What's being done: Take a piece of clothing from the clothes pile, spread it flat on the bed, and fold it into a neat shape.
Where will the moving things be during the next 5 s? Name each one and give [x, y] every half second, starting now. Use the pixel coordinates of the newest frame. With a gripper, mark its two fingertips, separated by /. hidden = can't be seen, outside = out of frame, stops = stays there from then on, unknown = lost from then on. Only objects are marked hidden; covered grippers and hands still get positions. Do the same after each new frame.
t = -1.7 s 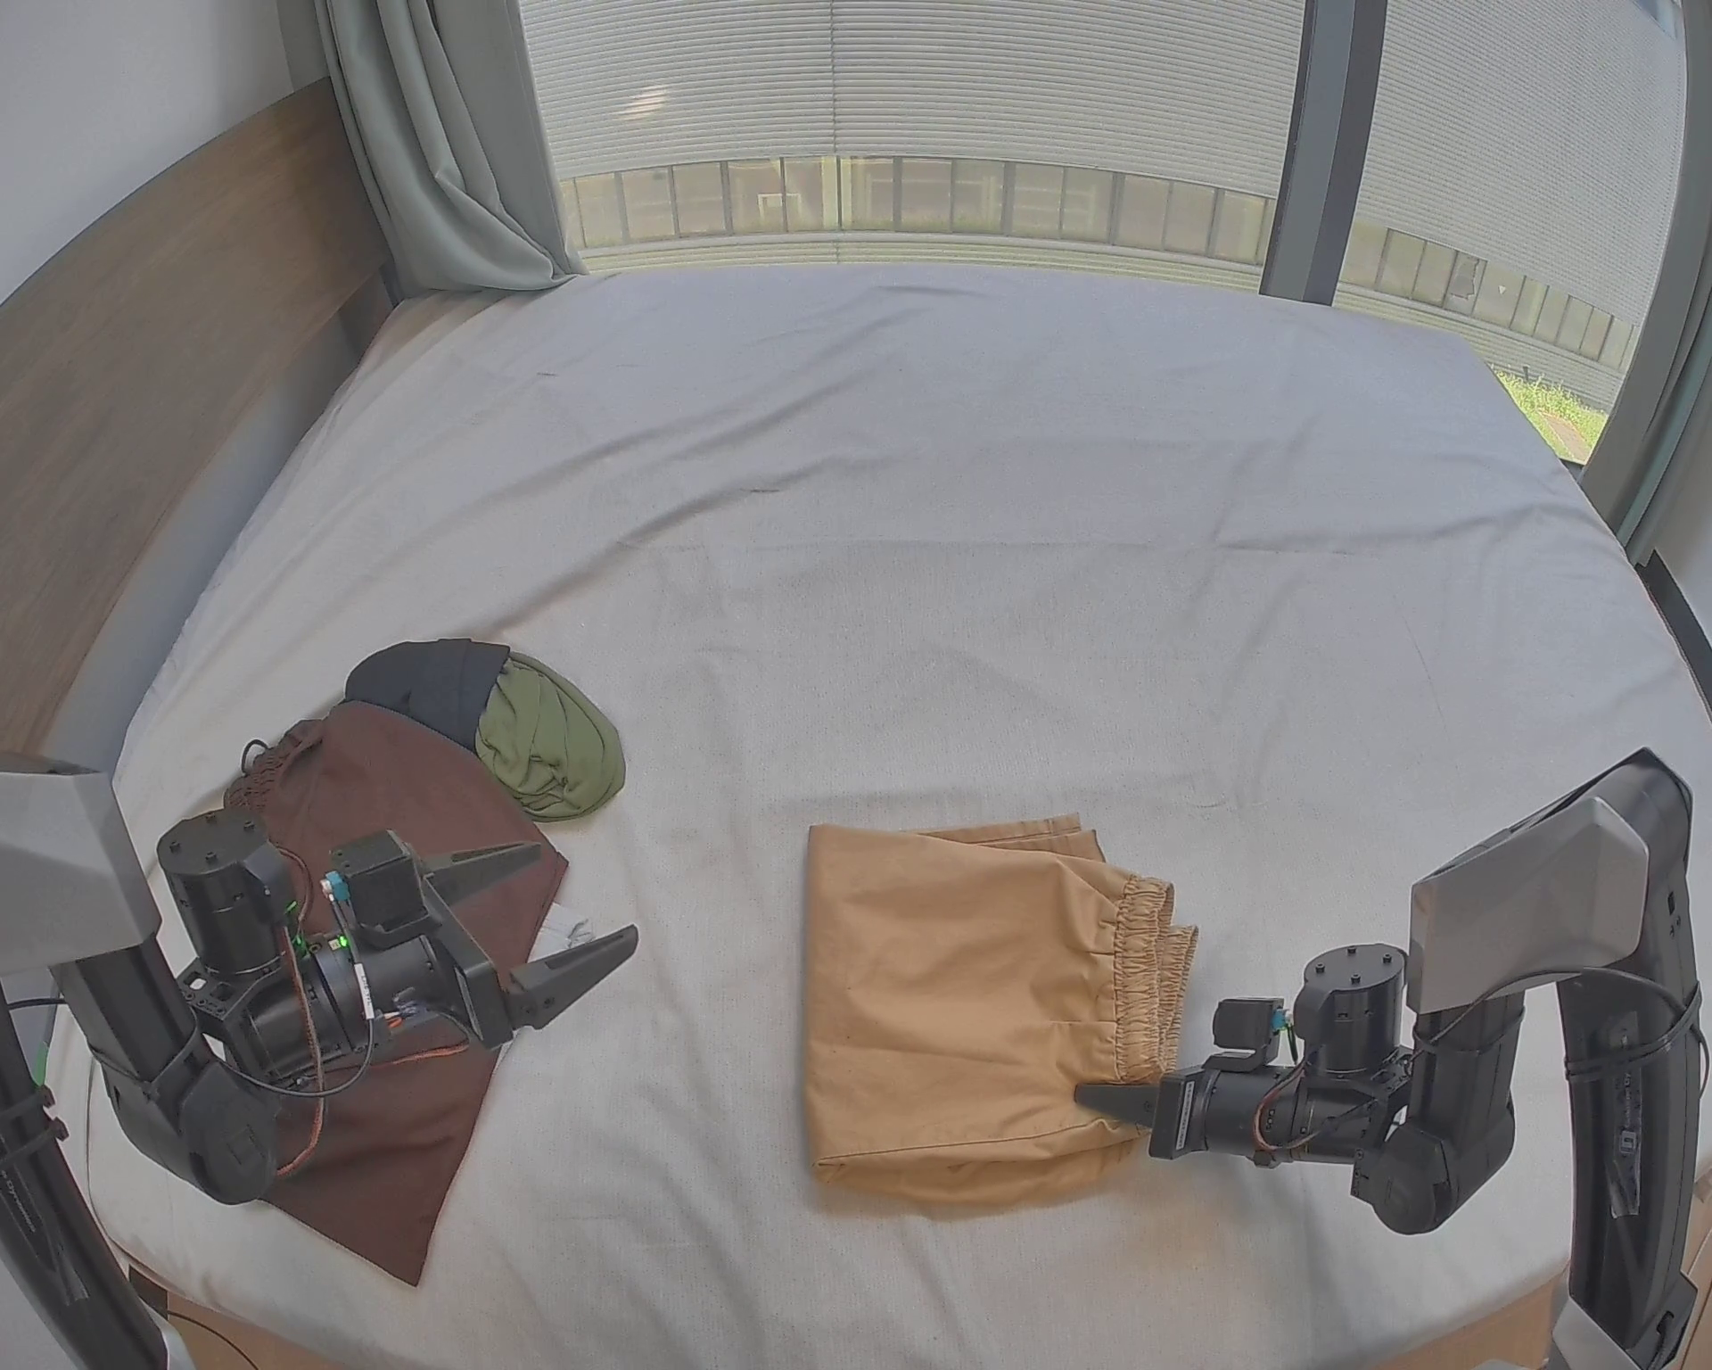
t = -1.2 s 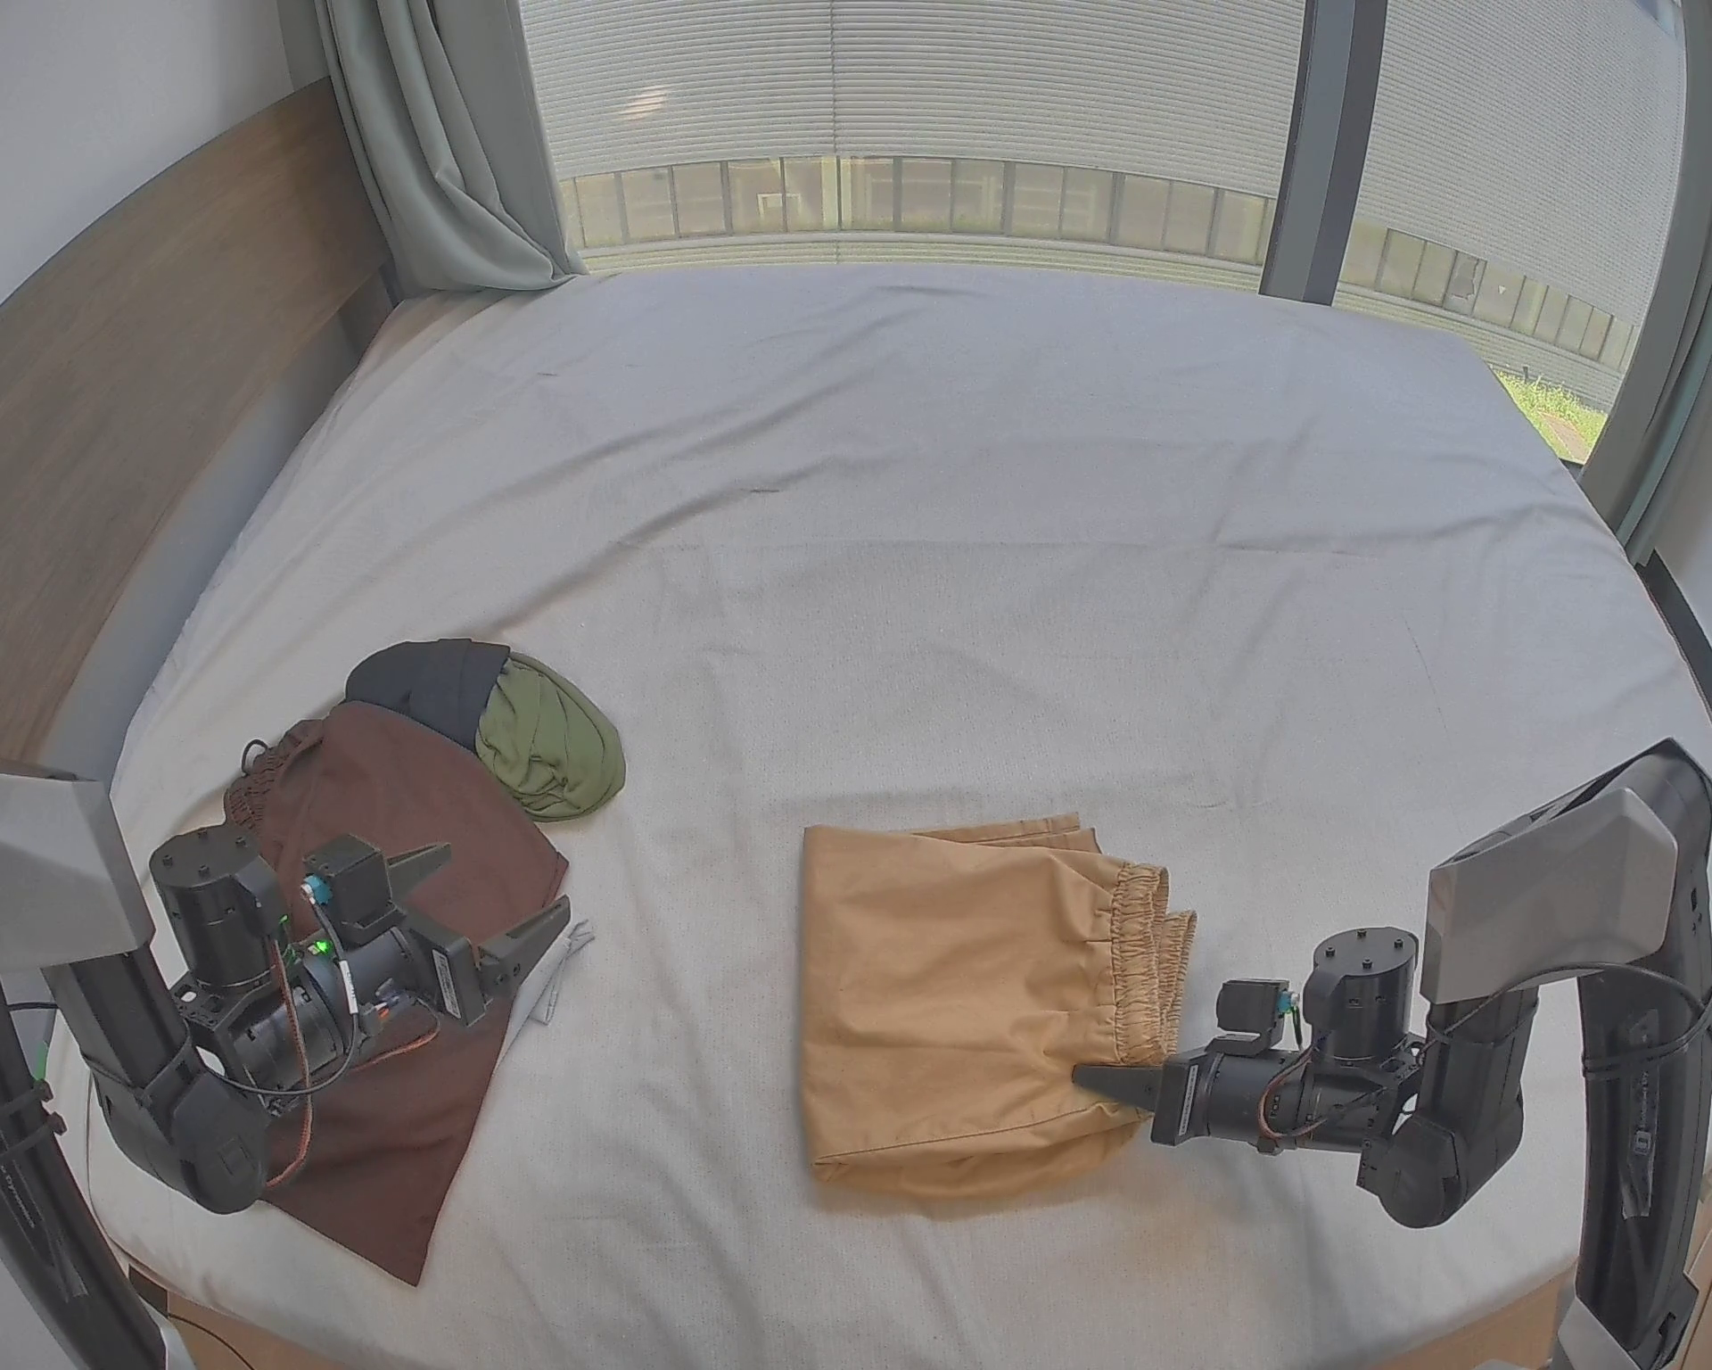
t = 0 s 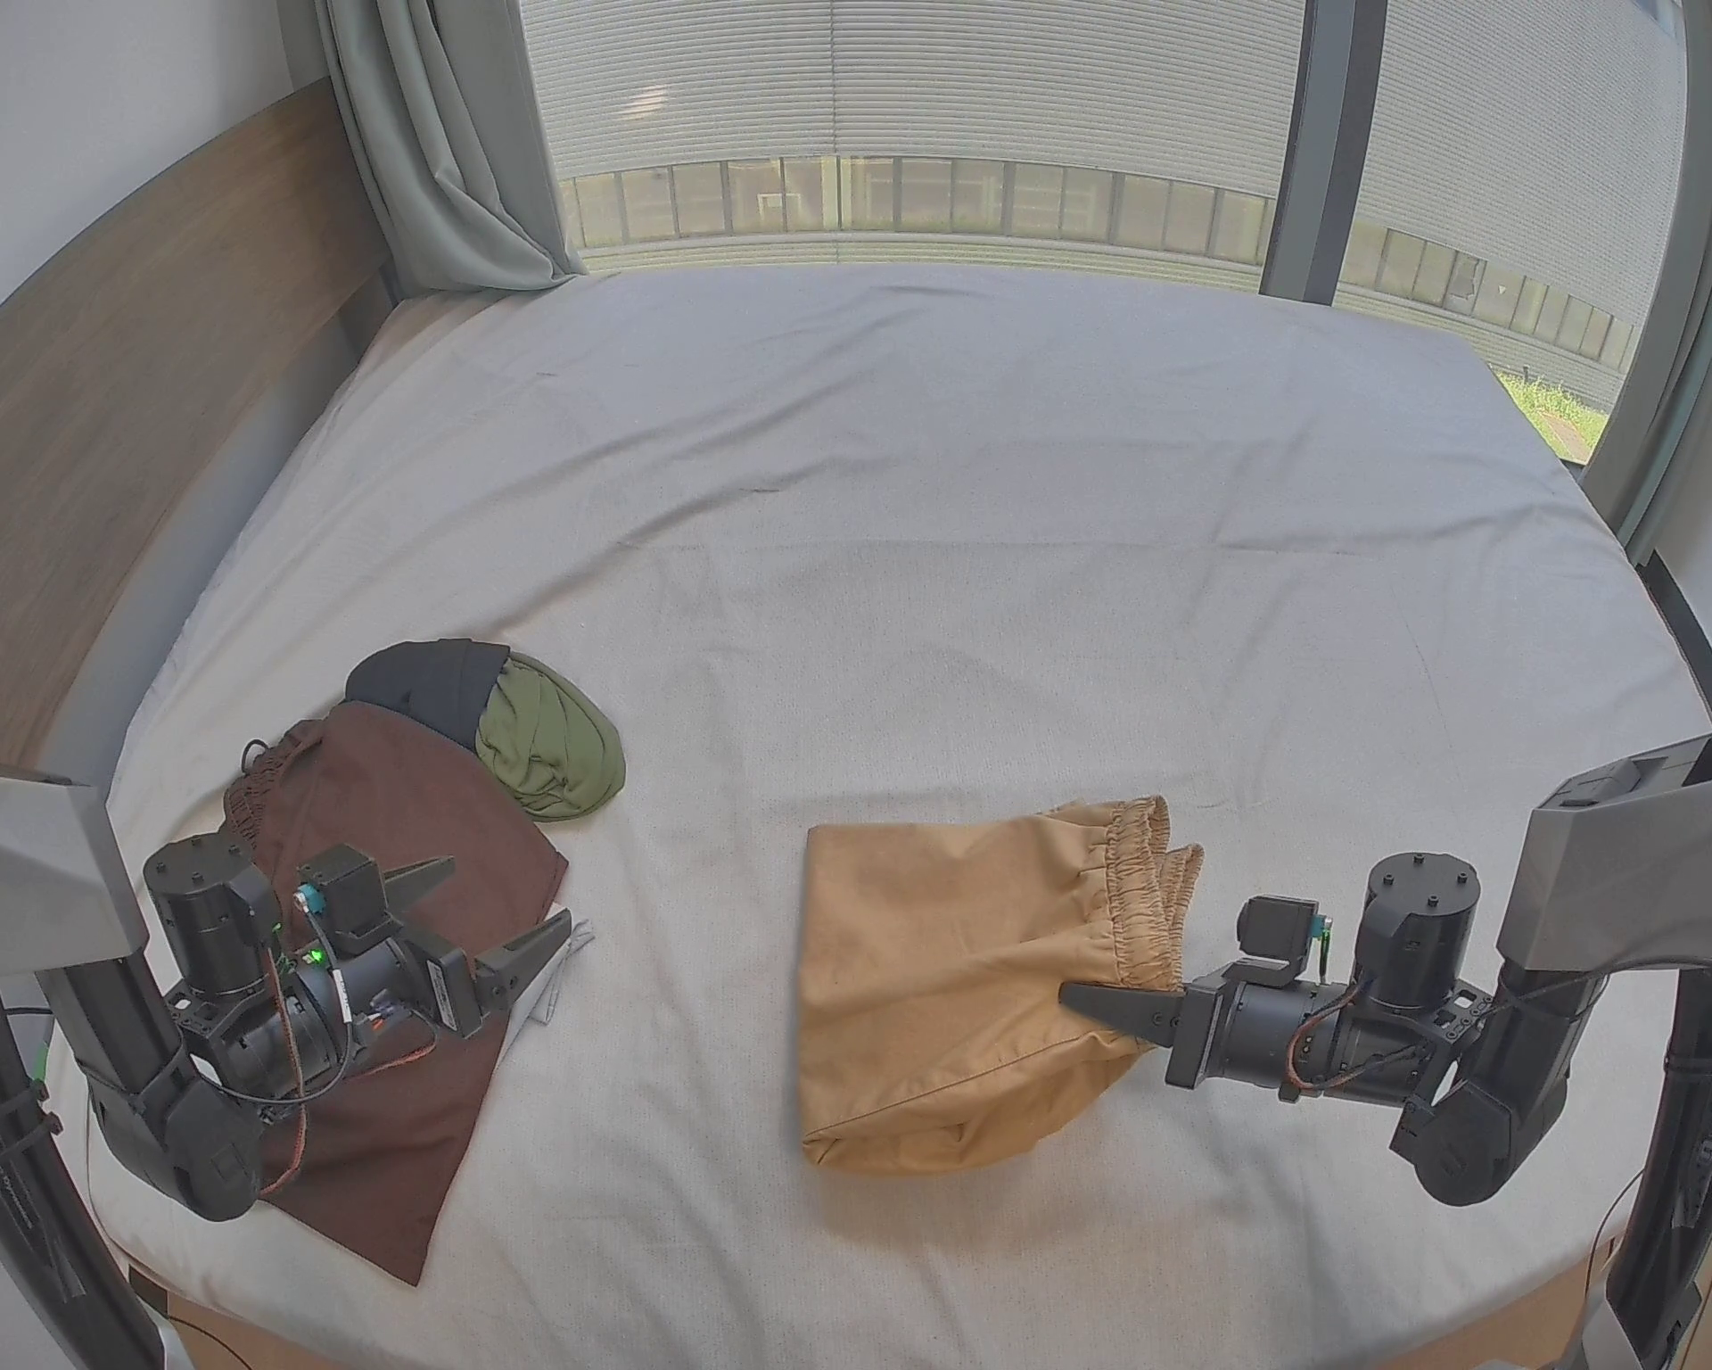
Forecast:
tan shorts: [982, 982] [970, 923] [959, 864] [944, 797] [918, 702] [902, 676] [904, 646] [908, 650] [909, 700] [919, 737] [926, 752]
robot's right gripper: [1065, 985]/[1078, 981] [1047, 952]/[1059, 950] [1038, 837]/[1048, 837] [1031, 716]/[1039, 719] [1001, 618]/[1008, 624] [965, 602]/[973, 609] [969, 592]/[977, 599] [972, 503]/[979, 512] [974, 654]/[982, 660] [1003, 764]/[1012, 770] [1002, 802]/[1012, 807]

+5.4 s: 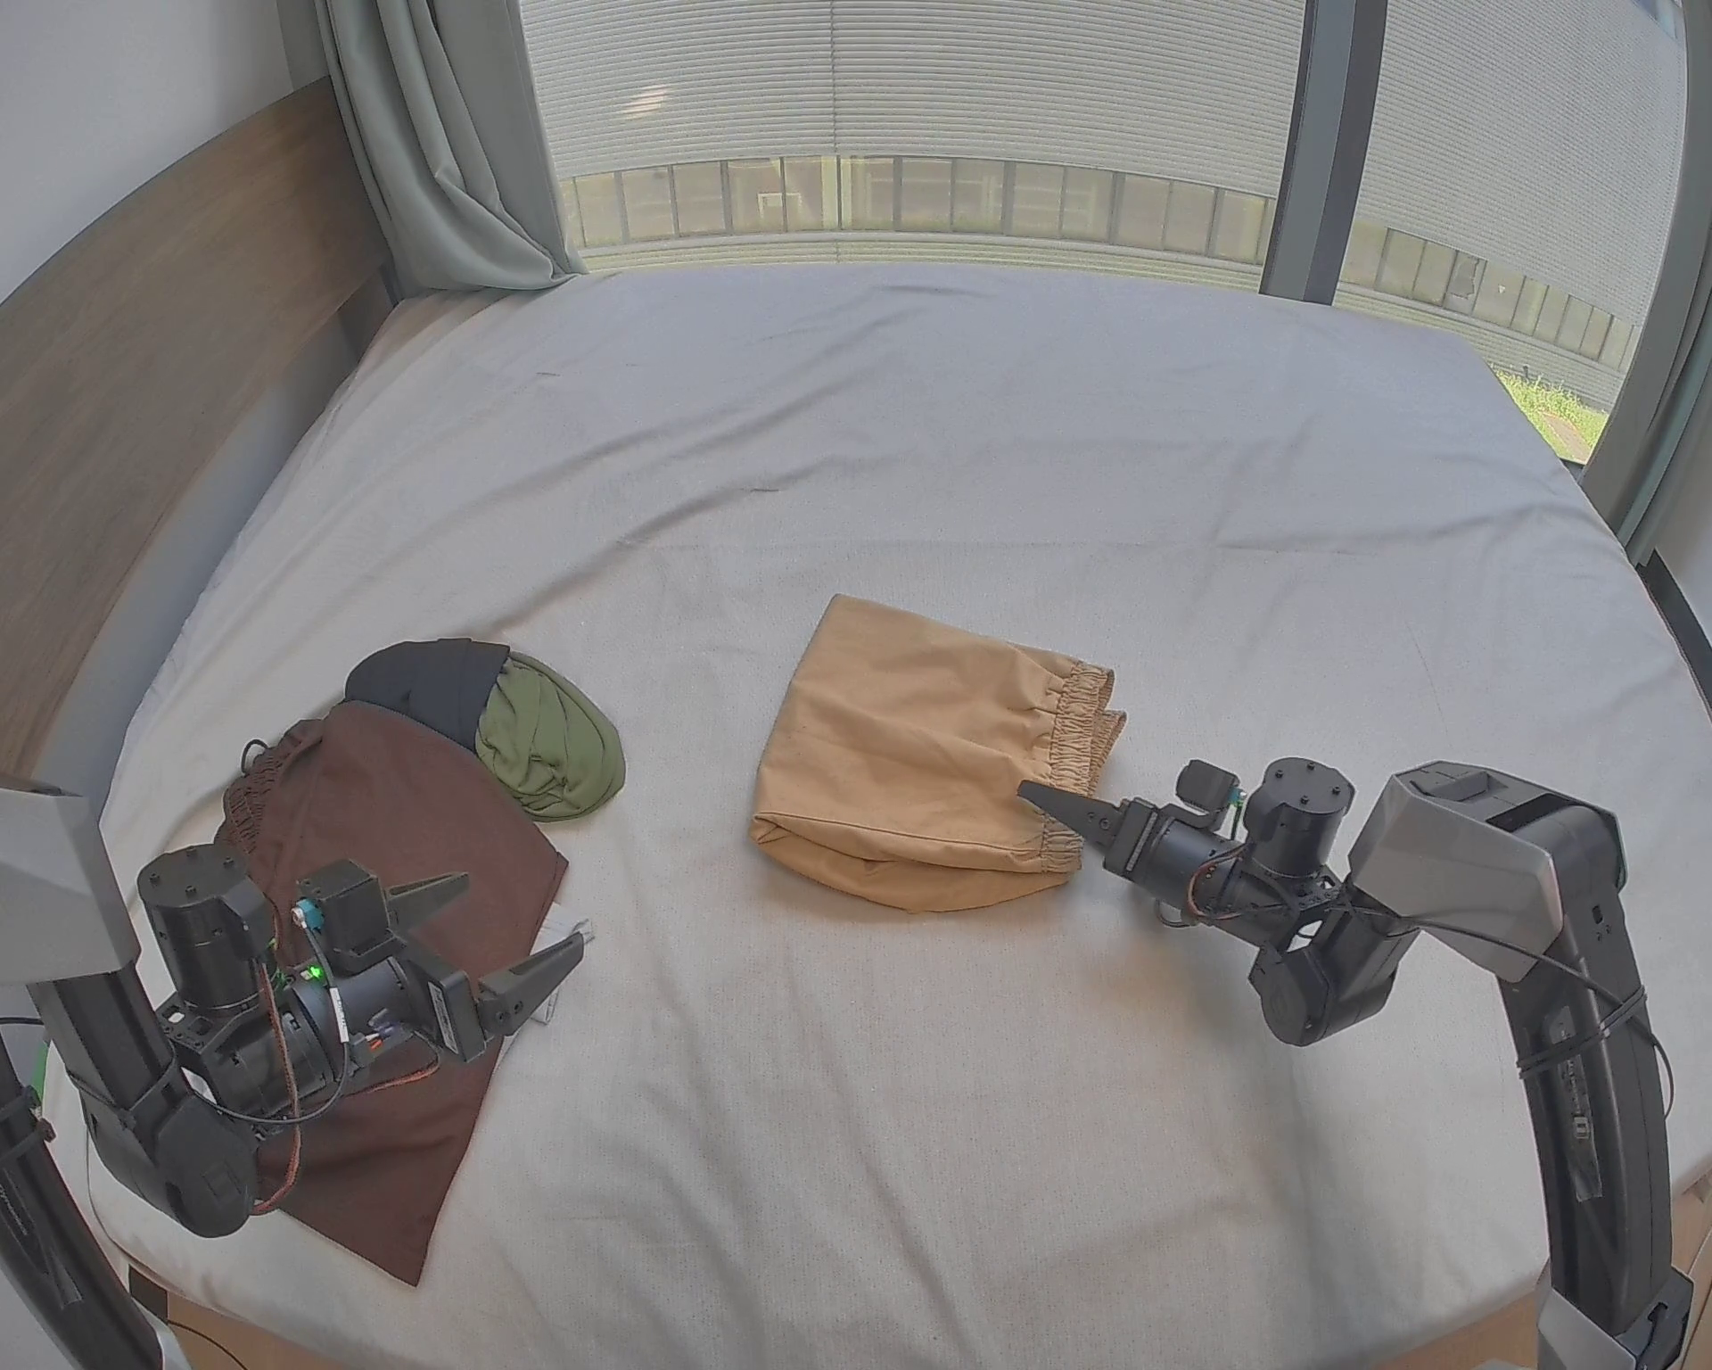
robot's left gripper: [471, 884]/[578, 945] [472, 877]/[580, 939] [472, 879]/[580, 940] [473, 882]/[580, 943] [478, 890]/[585, 951] [521, 901]/[632, 975] [471, 891]/[593, 987] [388, 932]/[511, 1055] [263, 970]/[379, 1130] [191, 1108]/[309, 1273] [119, 1142]/[240, 1246]
robot's right gripper: [1032, 783]/[1074, 807] [1108, 717]/[1147, 745] [1047, 687]/[1088, 713] [1014, 749]/[1059, 769] [1010, 755]/[1057, 772] [1064, 725]/[1125, 722] [1239, 857]/[1323, 786] [1445, 849]/[1520, 768] [1621, 948]/[1679, 832] [1620, 1176]/[1700, 1035] [1632, 1126]/outside

